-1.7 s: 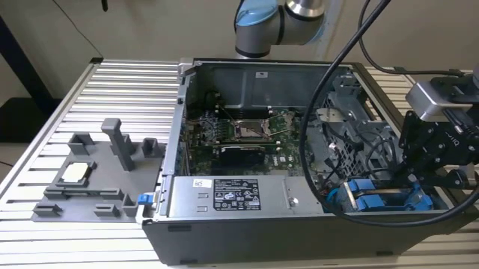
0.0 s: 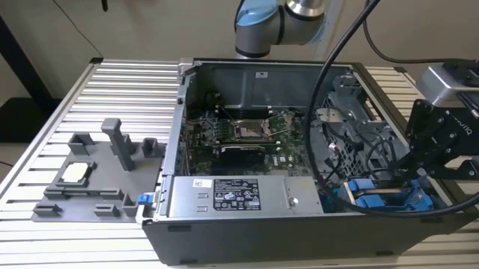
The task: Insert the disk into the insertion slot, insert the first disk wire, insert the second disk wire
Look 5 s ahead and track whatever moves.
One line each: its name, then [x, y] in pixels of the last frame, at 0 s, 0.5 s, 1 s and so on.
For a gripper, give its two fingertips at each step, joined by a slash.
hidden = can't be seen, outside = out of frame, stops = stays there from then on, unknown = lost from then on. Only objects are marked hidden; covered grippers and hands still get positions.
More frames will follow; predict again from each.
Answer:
gripper: [403, 165]/[409, 174] [408, 160]/[414, 169] [413, 154]/[420, 163] [416, 150]/[423, 160] [417, 150]/[423, 160] [415, 148]/[422, 158] [411, 142]/[417, 152] [406, 135]/[411, 144] [402, 132]/[408, 141] [396, 132]/[401, 141] [387, 132]/[392, 141]

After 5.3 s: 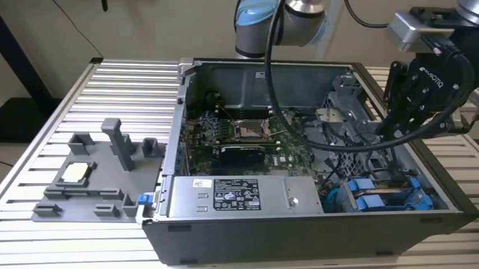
gripper: [381, 133]/[386, 141] [371, 133]/[376, 142] [367, 133]/[372, 142] [361, 133]/[366, 142] [360, 134]/[364, 142] [362, 136]/[367, 144] [364, 136]/[369, 144] [361, 135]/[366, 143] [357, 137]/[362, 145] [356, 139]/[360, 147] [354, 140]/[359, 148]

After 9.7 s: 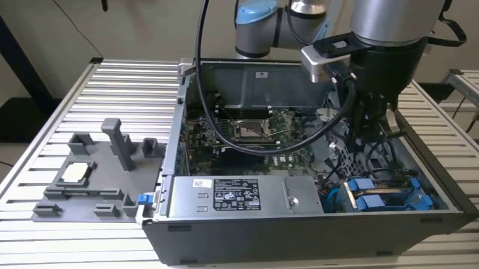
black disk cable: [340, 146] [344, 147] [348, 148] [352, 149] [356, 151] stops
gripper: [353, 145]/[355, 148] [359, 152]/[361, 154] [366, 158]/[368, 161] [375, 163]/[377, 166] [384, 168]/[387, 171] [387, 170]/[390, 173] [382, 161]/[384, 165] [382, 162]/[384, 165] [382, 163]/[384, 166] [384, 163]/[386, 167] [386, 164]/[388, 167]

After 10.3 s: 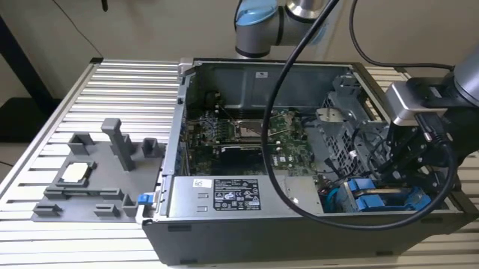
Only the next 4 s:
gripper: [386, 172]/[387, 175] [385, 172]/[387, 176] [386, 173]/[387, 176] [386, 173]/[387, 177] [386, 174]/[388, 177] [385, 176]/[386, 179] [384, 175]/[387, 181] [387, 169]/[391, 177] [392, 163]/[396, 172]

